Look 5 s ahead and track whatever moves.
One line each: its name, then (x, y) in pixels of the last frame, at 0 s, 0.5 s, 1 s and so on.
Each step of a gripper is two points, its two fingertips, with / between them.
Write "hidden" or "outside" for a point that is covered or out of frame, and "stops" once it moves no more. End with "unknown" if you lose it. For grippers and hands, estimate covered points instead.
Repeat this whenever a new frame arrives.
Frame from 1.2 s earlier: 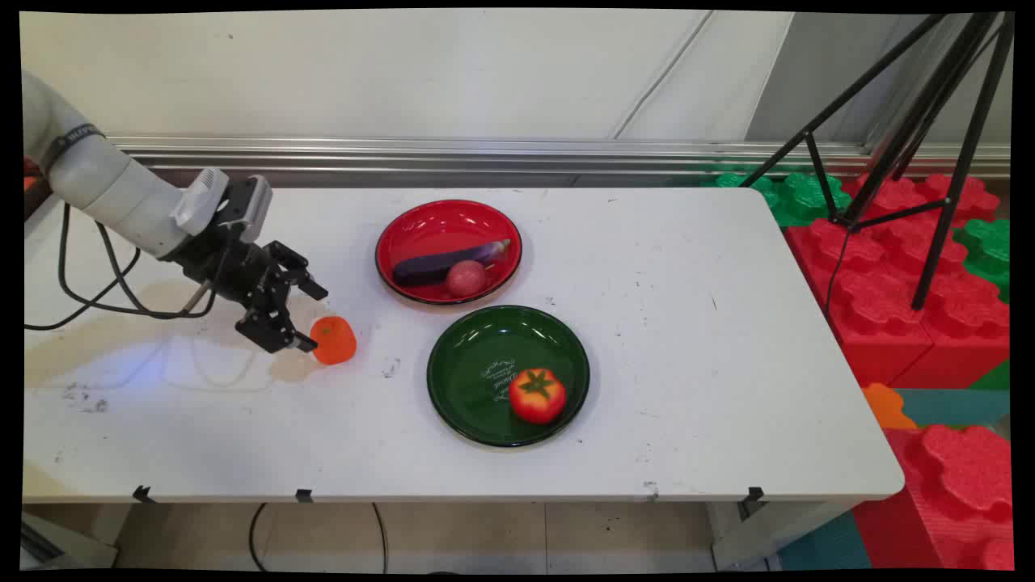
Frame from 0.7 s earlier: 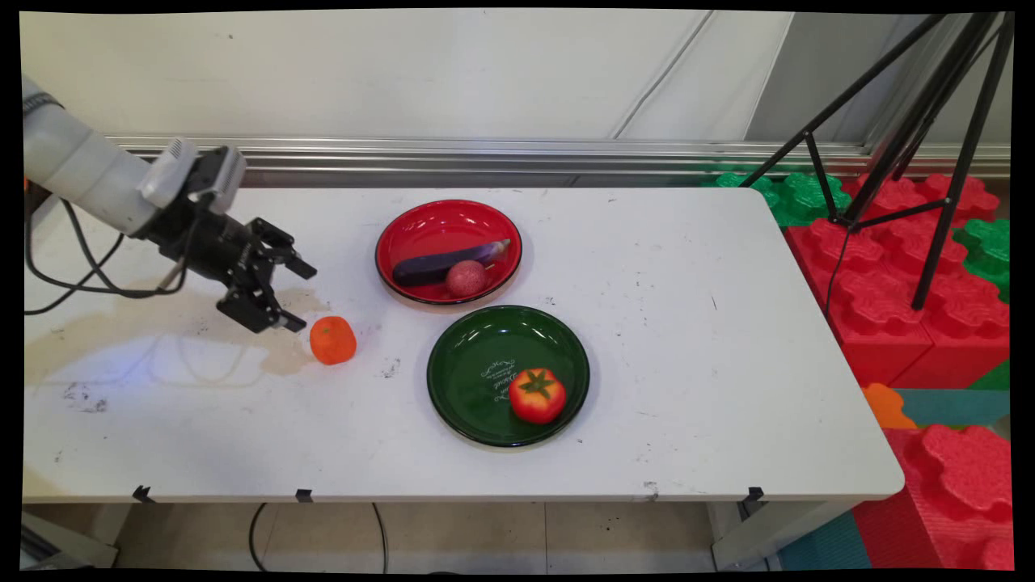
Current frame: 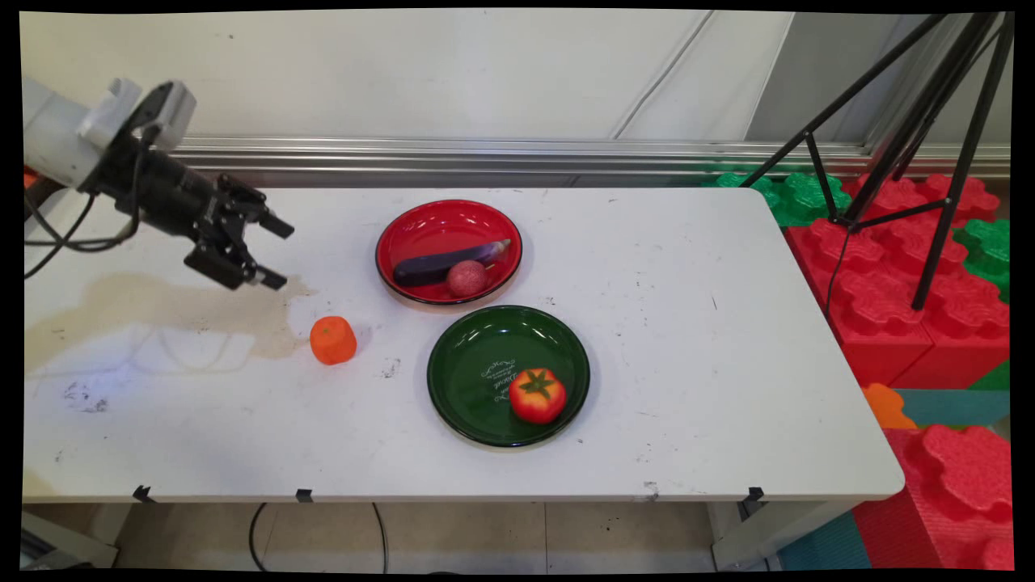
purple eggplant: (448, 264) (448, 264) (448, 264) (448, 264) (448, 264) (448, 264) (448, 264) (449, 264) (451, 262) (446, 247) (432, 220)
black robot gripper: (285, 283)/(291, 233) (301, 244)/(303, 196) (334, 213)/(330, 168) (374, 213)/(366, 170) (406, 238)/(399, 196) (412, 263)/(409, 222) (411, 278)/(416, 239) (414, 282)/(422, 249) (416, 276)/(422, 255) (415, 262)/(420, 242) (401, 237)/(404, 216)

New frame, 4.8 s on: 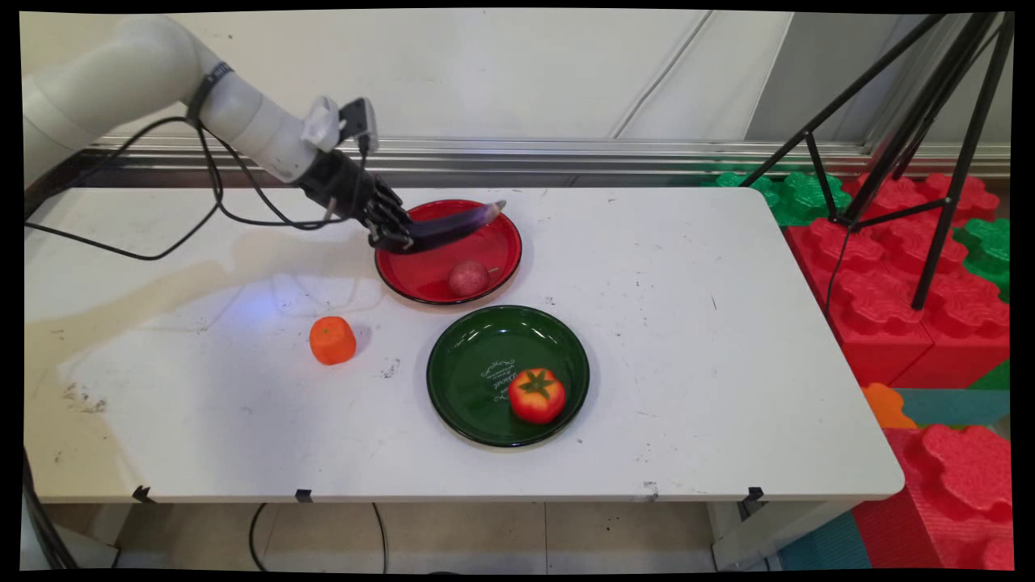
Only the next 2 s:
purple eggplant: (440, 230) (418, 207) (377, 207) (345, 234) (317, 257)
black robot gripper: (409, 246)/(412, 225) (387, 225)/(390, 204) (341, 223)/(348, 202) (306, 249)/(313, 226) (275, 272)/(283, 247)

